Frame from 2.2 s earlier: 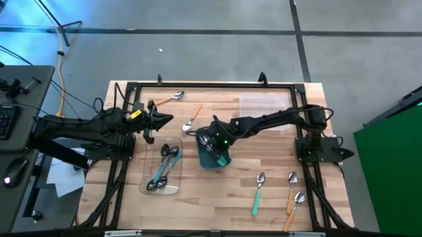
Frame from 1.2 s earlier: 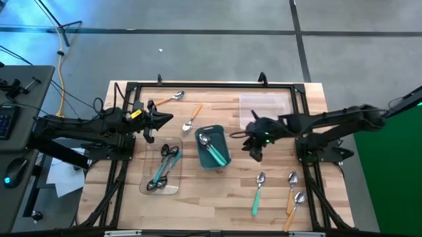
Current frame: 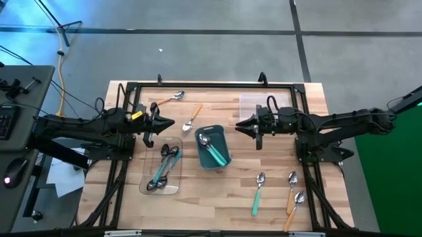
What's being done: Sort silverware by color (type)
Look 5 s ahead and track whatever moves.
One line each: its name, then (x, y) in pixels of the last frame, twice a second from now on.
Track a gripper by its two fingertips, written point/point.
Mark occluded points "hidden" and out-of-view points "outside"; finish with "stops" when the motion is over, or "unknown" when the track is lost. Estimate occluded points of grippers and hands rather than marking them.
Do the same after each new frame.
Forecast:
robot's right gripper: (236, 127)/(236, 125) (236, 125)/(236, 125) (236, 126)/(236, 126) (236, 127)/(236, 127) (236, 127)/(236, 127) (236, 127)/(236, 124) (236, 130)/(237, 124) (236, 132)/(237, 127) (252, 178)/(256, 176) (258, 185)/(264, 186) (255, 188)/(262, 189)

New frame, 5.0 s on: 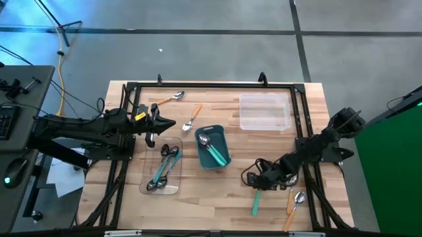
green-handled spoon: (258, 194) (260, 194) (254, 186) (234, 157) (222, 132) (220, 125) (214, 129) (211, 146) (212, 149) stops
robot's left gripper: (176, 123)/(176, 123) (176, 123)/(176, 123) (176, 122)/(176, 122) (175, 119)/(175, 119) (176, 118)/(176, 118) (186, 123)/(186, 123) (180, 119)/(180, 119) (173, 113)/(173, 113) stops
robot's right gripper: (255, 188)/(262, 189) (261, 186)/(262, 186) (254, 181)/(254, 181) (232, 150)/(232, 150) (221, 125)/(221, 125) (219, 120)/(219, 120) (214, 122)/(214, 122) (208, 138)/(208, 138) (210, 146)/(210, 146) stops

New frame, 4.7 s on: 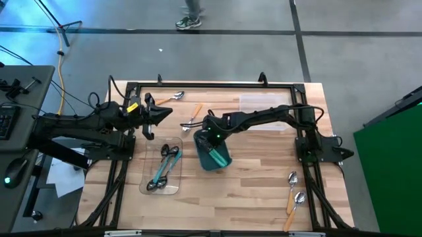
robot's left gripper: (173, 110)/(173, 110) (173, 109)/(173, 109) (173, 109)/(173, 109) (173, 109)/(173, 109) (173, 109)/(173, 109) (174, 110)/(174, 110) (174, 110)/(174, 110) (174, 109)/(174, 111) (174, 108)/(175, 114) (173, 100)/(176, 105) (167, 92)/(172, 95)
robot's right gripper: (210, 147)/(210, 147) (209, 150)/(212, 147) (232, 145)/(234, 141) (228, 133)/(229, 129) (226, 126)/(226, 121) (226, 126)/(226, 125) stops

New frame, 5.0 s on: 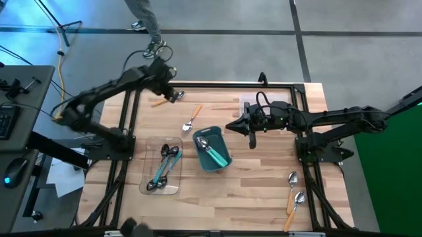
orange-handled spoon: (168, 99) (168, 99) (168, 99) (168, 99) (174, 96) (177, 102) (180, 110) (185, 113) (202, 115) (214, 119) (218, 121)
robot's left gripper: (167, 92)/(172, 95) (166, 95)/(171, 98) (166, 99)/(171, 102) (167, 102)/(168, 102) (171, 98)/(171, 99) (187, 96)/(187, 97) (183, 113)/(183, 113) (186, 114)/(186, 115) (207, 118)/(207, 119) (216, 119)/(216, 119) (220, 121)/(220, 121)
robot's right gripper: (226, 126)/(226, 126) (226, 125)/(226, 125) (226, 124)/(226, 124) (226, 124)/(226, 124) (226, 124)/(226, 124) (226, 125)/(226, 125) (226, 126)/(226, 126) (225, 125)/(225, 125) (216, 130)/(216, 127) stops

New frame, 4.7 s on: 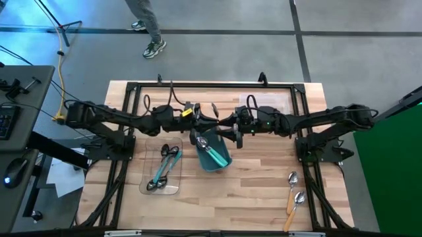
orange-handled spoon: (217, 120) (218, 122) (219, 124) (234, 120) (241, 116) (240, 112) (244, 112) (251, 114) (256, 115) stops
robot's left gripper: (219, 122)/(219, 122) (221, 122)/(221, 123) (220, 124)/(220, 126) (202, 124)/(201, 130) (183, 118)/(183, 122) stops
robot's right gripper: (216, 132)/(216, 124) (216, 130)/(216, 128) (216, 132)/(216, 130) (231, 126)/(231, 125) (242, 123)/(242, 122) (237, 123)/(237, 122) (259, 106)/(260, 105) (263, 116)/(264, 115) (259, 119)/(260, 118) (257, 120)/(261, 116) (260, 121)/(263, 116)

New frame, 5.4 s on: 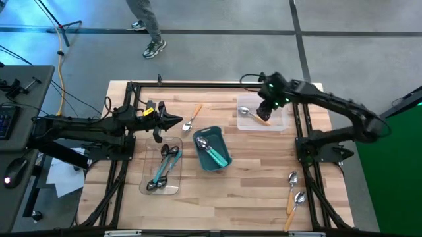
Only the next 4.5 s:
robot's left gripper: (183, 119)/(183, 119) (183, 118)/(183, 118) (183, 118)/(183, 118) (183, 118)/(183, 118) (183, 118)/(183, 118) (183, 119)/(183, 121) (186, 116)/(187, 120) (190, 106)/(194, 109) (189, 116)/(194, 119) (191, 119)/(193, 120)
robot's right gripper: (257, 111)/(261, 106) (248, 121)/(248, 116) (246, 126)/(246, 122) stops

